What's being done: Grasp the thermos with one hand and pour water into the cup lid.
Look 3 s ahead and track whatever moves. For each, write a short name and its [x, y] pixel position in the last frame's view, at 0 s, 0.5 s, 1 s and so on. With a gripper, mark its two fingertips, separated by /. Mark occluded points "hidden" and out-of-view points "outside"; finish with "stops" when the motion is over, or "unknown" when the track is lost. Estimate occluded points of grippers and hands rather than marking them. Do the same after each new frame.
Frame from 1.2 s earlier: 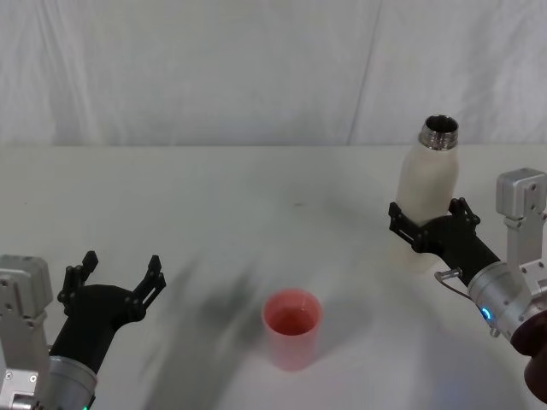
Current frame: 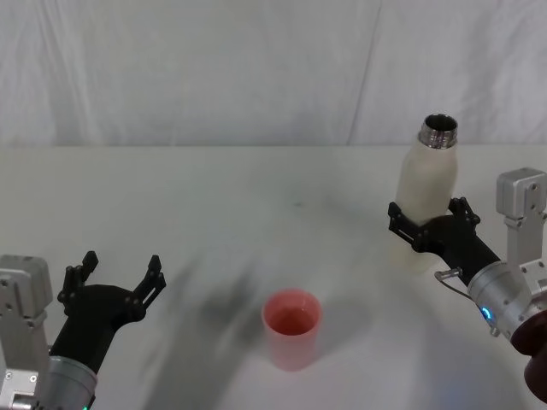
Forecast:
robot's right gripper: [391, 201]/[438, 190] [393, 208]/[439, 196] [392, 224]/[437, 211] [393, 237]/[439, 221] [415, 240]/[465, 226] [408, 236]/[462, 219] [398, 244]/[452, 225]

